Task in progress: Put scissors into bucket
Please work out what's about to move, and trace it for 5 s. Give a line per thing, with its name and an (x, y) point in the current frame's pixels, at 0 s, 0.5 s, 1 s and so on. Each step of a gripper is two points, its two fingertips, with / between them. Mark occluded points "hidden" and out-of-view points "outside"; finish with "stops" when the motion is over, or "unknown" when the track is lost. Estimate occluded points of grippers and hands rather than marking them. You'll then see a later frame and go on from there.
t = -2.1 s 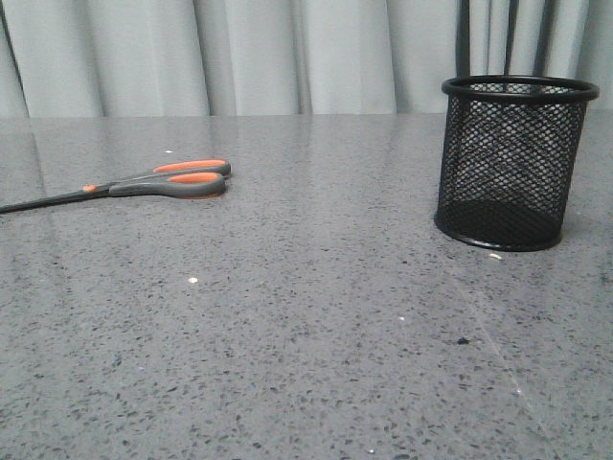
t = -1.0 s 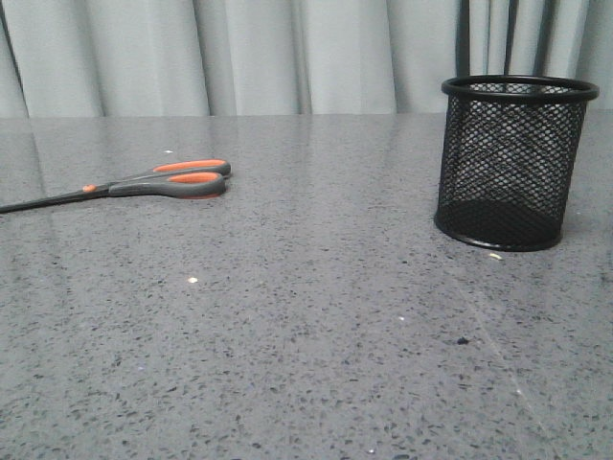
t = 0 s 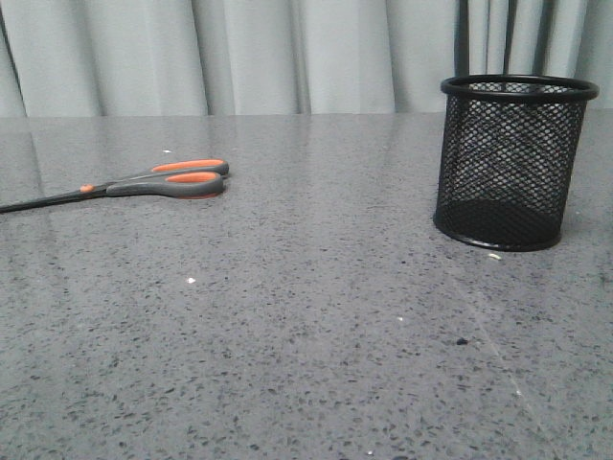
robot's left gripper: outside outside (121, 129)/(122, 159) (84, 154)/(75, 180) (111, 188)/(103, 211) (152, 205)/(148, 225) (155, 222)/(150, 242) (154, 232)/(151, 243) (152, 144)/(151, 155) outside outside

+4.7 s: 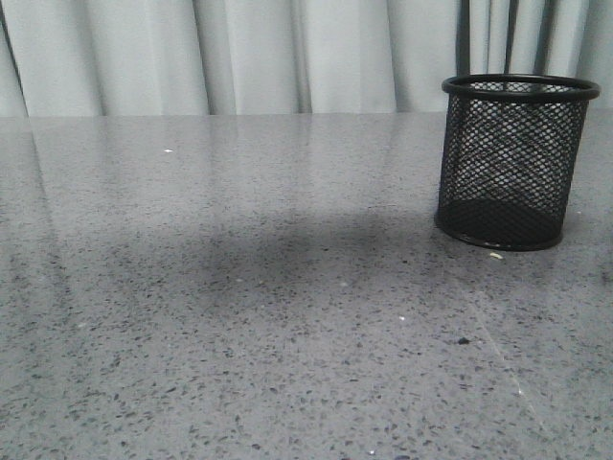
scissors with grey and orange handles: hidden hidden hidden hidden (538, 23) (533, 42) (534, 81) (537, 99) stops

